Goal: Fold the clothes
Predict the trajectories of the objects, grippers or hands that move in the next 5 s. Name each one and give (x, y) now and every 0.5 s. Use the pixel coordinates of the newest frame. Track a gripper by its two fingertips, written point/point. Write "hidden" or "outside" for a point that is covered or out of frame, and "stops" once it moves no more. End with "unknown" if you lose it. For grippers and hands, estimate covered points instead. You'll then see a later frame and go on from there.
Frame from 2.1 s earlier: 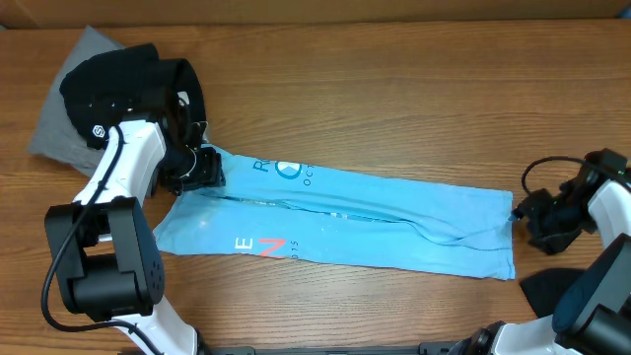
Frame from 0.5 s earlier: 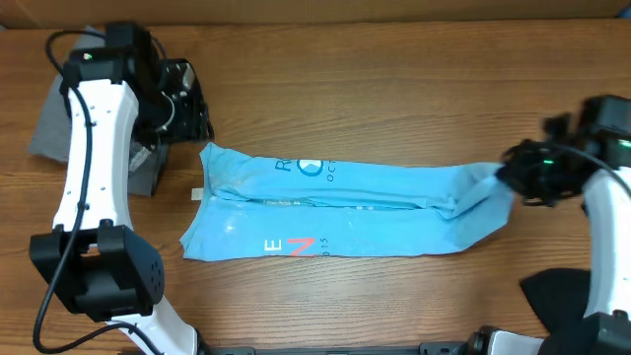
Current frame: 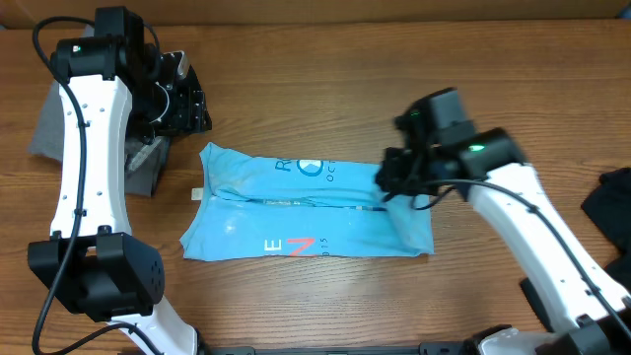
light blue T-shirt: (310, 207) (299, 207) (299, 207) (299, 207) (299, 207) (299, 207) (299, 207) (299, 207) (299, 207) (294, 212) (291, 207)
robot's left gripper: (175, 133)/(209, 129) (175, 134)/(209, 129) (175, 144)/(211, 139) (193, 185)/(222, 180) (193, 184)/(222, 179) (191, 182)/(223, 177) (188, 183)/(222, 178) (191, 192)/(231, 186) (217, 198)/(223, 197) (209, 199)/(209, 199) (248, 162)/(249, 162)
robot's right gripper: (372, 182)/(373, 182) (301, 190)/(315, 190) (321, 183)/(338, 184) (336, 218)/(336, 218) (296, 184)/(296, 184) (330, 220)/(330, 220) (294, 255)/(294, 255) (343, 193)/(344, 193) (358, 191)/(358, 191) (365, 191)/(365, 191) (398, 176)/(398, 176)

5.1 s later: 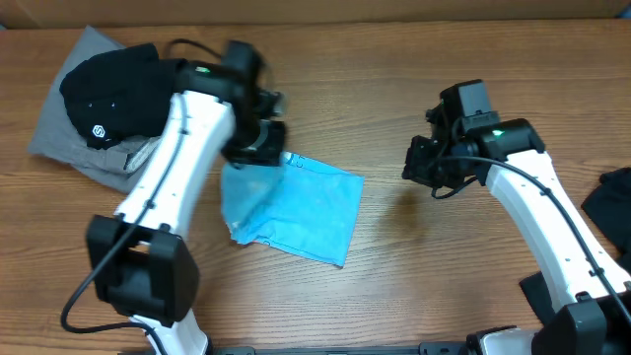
light blue T-shirt: (290, 205) (306, 211) (308, 211) (309, 211) (310, 209) (310, 210) (312, 212) (318, 215) stops
robot's left gripper: (279, 165)/(280, 165) (320, 194)/(351, 199) (280, 180)/(300, 181) (287, 201)/(288, 201) (337, 250)/(337, 250) (272, 197)/(272, 197) (331, 239)/(331, 239) (305, 205)/(305, 205) (296, 177)/(296, 177) (353, 190)/(353, 190) (326, 177)/(332, 178)
robot's right gripper: (406, 172)/(406, 172) (416, 170)/(416, 170) (415, 172)/(415, 172) stops

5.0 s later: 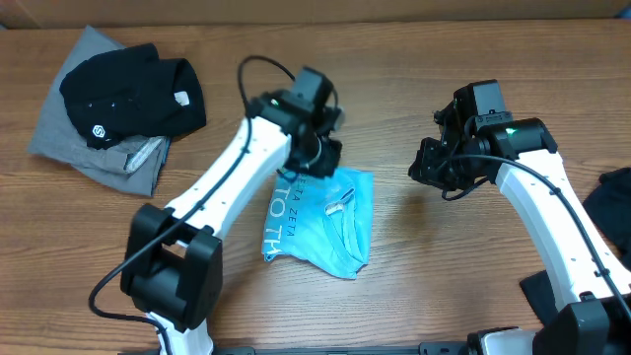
light blue T-shirt: (320, 219) (325, 216) (329, 213) (333, 210) (337, 207) (337, 207) (337, 207) (337, 209) (341, 213) (314, 188) (211, 54)
robot's left gripper: (325, 173)/(330, 174) (308, 172)/(320, 174) (281, 183)/(299, 185) (285, 206)/(301, 207) (282, 206)/(304, 209) (269, 193)/(300, 191) (267, 184)/(307, 184) (281, 199)/(318, 198) (330, 206)/(334, 205) (304, 177)/(306, 176) (186, 45)/(188, 44)
robot's right gripper: (410, 173)/(418, 175) (372, 163)/(388, 165) (344, 196)/(350, 197) (373, 166)/(379, 166) (406, 177)/(411, 177) (360, 169)/(371, 170) (370, 201)/(378, 203) (370, 205)/(379, 207) (371, 206)/(378, 207) (378, 186)/(383, 188) (381, 152)/(389, 154)

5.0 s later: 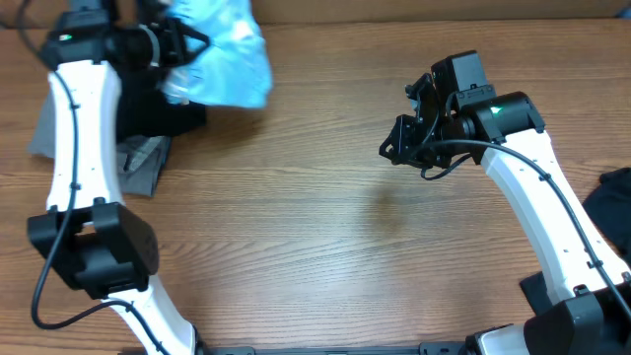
light blue T-shirt: (217, 51) (132, 86) (123, 92) (119, 96) (115, 99) (108, 99) (101, 99) (101, 99) (101, 99) (108, 95) (113, 92)
robot's left gripper: (194, 46)/(196, 45) (86, 101)/(109, 81) outside/(18, 121) (39, 99)/(106, 84) (73, 114)/(140, 103) (116, 131)/(167, 125) (130, 141)/(177, 143) (121, 139)/(148, 138) (136, 138)/(136, 138) (163, 96)/(163, 96) (184, 86)/(217, 79)
robot's right gripper: (381, 152)/(389, 154) (382, 153)/(389, 155) (381, 158)/(388, 160) (404, 133)/(416, 134) (420, 146)/(440, 145) (400, 139)/(419, 141) (395, 132)/(417, 134) (395, 129)/(418, 130) (395, 128)/(419, 130) (395, 123)/(418, 125) (394, 120)/(417, 122)

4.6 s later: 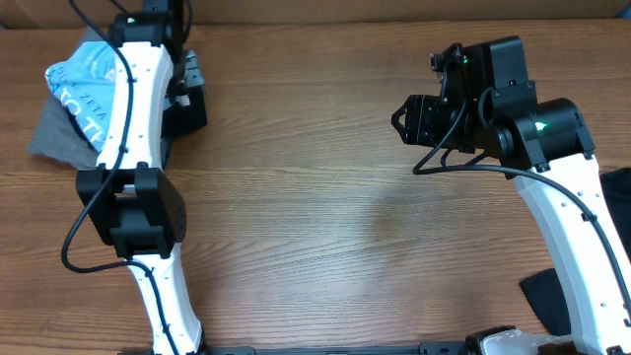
robot's left gripper: (176, 91)/(177, 91) (177, 93)/(223, 85) (105, 89)/(170, 78) (31, 183)/(121, 164) (86, 254)/(160, 240) (108, 249)/(176, 237) (117, 236)/(183, 226) (125, 229)/(189, 220) stops
robot's right gripper: (394, 121)/(418, 123) (394, 121)/(417, 123) (401, 109)/(430, 110) (443, 142)/(499, 129) (439, 149)/(494, 138) (436, 158)/(490, 149) (458, 129)/(520, 126) (434, 167)/(487, 160) (451, 203)/(502, 197) (439, 204)/(486, 197) (436, 205)/(483, 199)

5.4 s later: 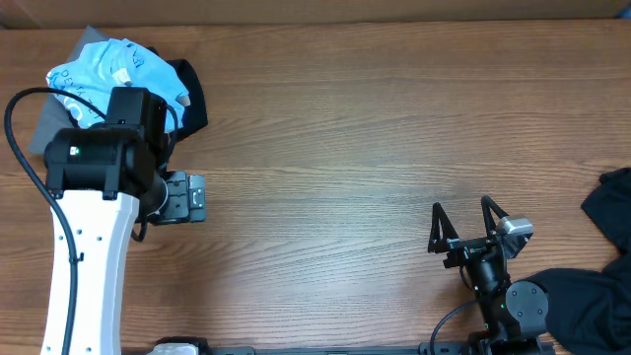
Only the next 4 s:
robot's left gripper: (131, 222)/(193, 215) (133, 174)/(194, 163) (143, 211)/(199, 205) (173, 212)/(223, 212) stops

